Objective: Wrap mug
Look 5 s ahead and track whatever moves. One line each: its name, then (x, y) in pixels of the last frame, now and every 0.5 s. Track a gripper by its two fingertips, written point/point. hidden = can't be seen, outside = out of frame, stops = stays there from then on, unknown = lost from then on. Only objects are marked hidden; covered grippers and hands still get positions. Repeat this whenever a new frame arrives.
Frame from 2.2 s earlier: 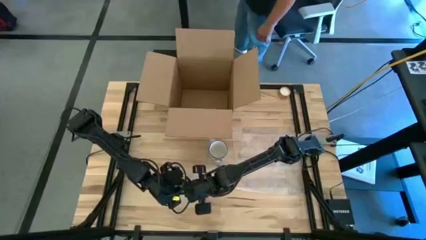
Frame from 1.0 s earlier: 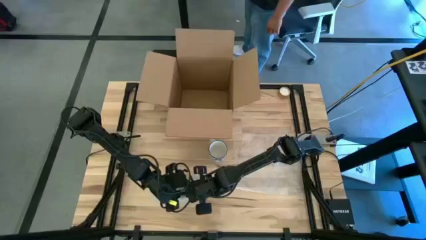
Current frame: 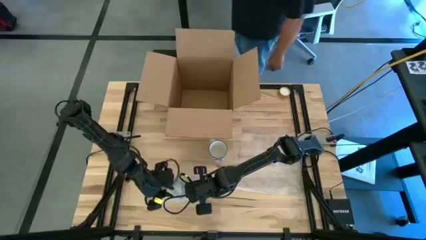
left gripper: (172, 194)/(176, 186) (176, 193)/(179, 186) (180, 191)/(182, 185) (180, 190)/(182, 186) (181, 189)/(182, 186) (181, 189)/(182, 186) (181, 190)/(182, 187) (182, 191)/(183, 187) (182, 192)/(183, 187) (182, 192)/(184, 186) (179, 195)/(182, 187)
right gripper: (183, 185)/(184, 191) (183, 185)/(184, 191) (183, 185)/(184, 191) (185, 186)/(186, 193) (186, 191)/(189, 199) (182, 195)/(187, 201) (181, 193)/(185, 199) stops

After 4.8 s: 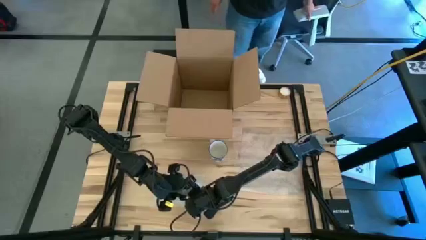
left gripper: (182, 193)/(184, 186) (176, 199)/(178, 188) (154, 202)/(153, 191) (157, 198)/(157, 188) (180, 197)/(180, 188) (184, 196)/(184, 189) (183, 195)/(183, 190) (182, 195)/(182, 191) (178, 199)/(178, 191) (175, 194)/(174, 188) (182, 194)/(182, 187)
right gripper: (180, 195)/(182, 199) (180, 195)/(182, 199) (180, 195)/(182, 199) (180, 195)/(182, 199) (180, 195)/(182, 199) (178, 193)/(181, 200) (175, 189)/(180, 199) (173, 183)/(176, 194) stops

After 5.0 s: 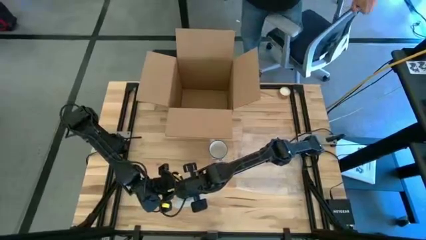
bubble-wrapped green mug: (182, 193) (182, 196) (182, 191) (182, 189) (183, 188) (184, 188) (185, 188) (185, 187) (186, 187) (187, 187) (185, 178)
left gripper: (182, 194)/(182, 187) (182, 191)/(182, 188) (182, 191)/(182, 188) (182, 191)/(182, 188) (182, 191)/(182, 188) (182, 191)/(182, 188) (183, 192)/(183, 188) (183, 193)/(183, 187) (183, 195)/(183, 188) (175, 202)/(175, 194) (160, 196)/(160, 189)
right gripper: (175, 183)/(178, 195) (171, 189)/(174, 199) (174, 185)/(176, 196) (175, 184)/(178, 195) (176, 183)/(178, 194) (176, 183)/(179, 194) (178, 184)/(181, 194) (179, 185)/(184, 196) (181, 187)/(186, 197) (181, 187)/(186, 197) (180, 179)/(184, 188)

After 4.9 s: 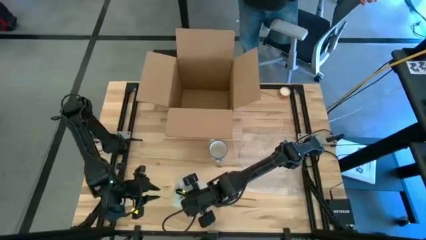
bubble-wrapped green mug: (186, 191) (181, 130) (187, 89) (199, 85) (197, 93) (194, 106) (192, 111) stops
left gripper: (160, 197)/(160, 189) (160, 195)/(160, 188) (160, 194)/(160, 187) (161, 193)/(161, 186) (162, 193)/(162, 185) (162, 193)/(162, 185) (162, 193)/(162, 185) (163, 192)/(163, 185) (165, 189)/(165, 182) (167, 187)/(167, 180) (168, 187)/(168, 180)
right gripper: (180, 191)/(185, 200) (180, 131)/(182, 140) (187, 89)/(186, 99) (196, 81)/(194, 91) (194, 83)/(192, 97) (195, 84)/(193, 97) (197, 100)/(195, 112) (202, 118)/(202, 130) (225, 129)/(227, 141) (248, 140)/(252, 151) (257, 140)/(261, 150)

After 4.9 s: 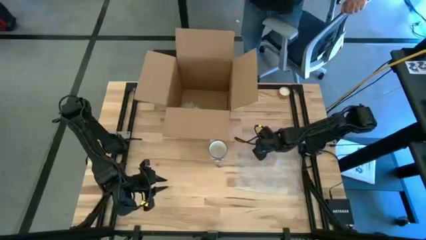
clear bubble wrap sheet: (269, 164) (268, 163) (264, 165) (265, 165) (265, 166) (265, 165) (264, 165) (263, 163) (260, 172) (258, 184) (256, 197)
left gripper: (168, 187)/(168, 180) (168, 187)/(167, 181) (168, 188)/(167, 181) (168, 189)/(167, 183) (168, 191)/(168, 184) (168, 191)/(168, 184) (168, 191)/(168, 184) (168, 191)/(168, 184) (168, 191)/(168, 184) (180, 190)/(179, 184) (191, 190)/(190, 183)
right gripper: (258, 140)/(262, 151) (256, 141)/(258, 147) (255, 141)/(257, 147) (256, 142)/(259, 150) (258, 143)/(260, 152) (258, 143)/(260, 150) (258, 143)/(260, 148) (255, 140)/(256, 143) (253, 158)/(254, 161) (249, 170)/(251, 172) (246, 181)/(247, 183)

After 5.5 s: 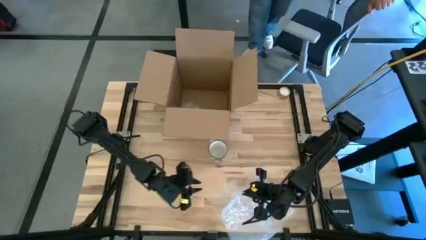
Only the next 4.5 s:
clear bubble wrap sheet: (255, 209) (253, 210) (251, 211) (248, 207) (245, 203) (244, 202) (221, 194) (215, 193) (213, 194) (212, 195)
left gripper: (202, 189)/(201, 183) (209, 192)/(208, 184) (216, 195)/(216, 185) (214, 193)/(213, 187) (211, 191)/(210, 189) (210, 189)/(209, 187) (181, 187)/(181, 185) (160, 189)/(160, 187) (159, 193)/(157, 187) (158, 196)/(154, 187)
right gripper: (242, 193)/(244, 195) (241, 192)/(242, 194) (239, 192)/(240, 194) (230, 189)/(232, 193) (222, 186)/(224, 191) (216, 187)/(219, 191) (243, 211)/(244, 215) (268, 222)/(269, 225) (265, 209)/(262, 218) (262, 199)/(256, 213)

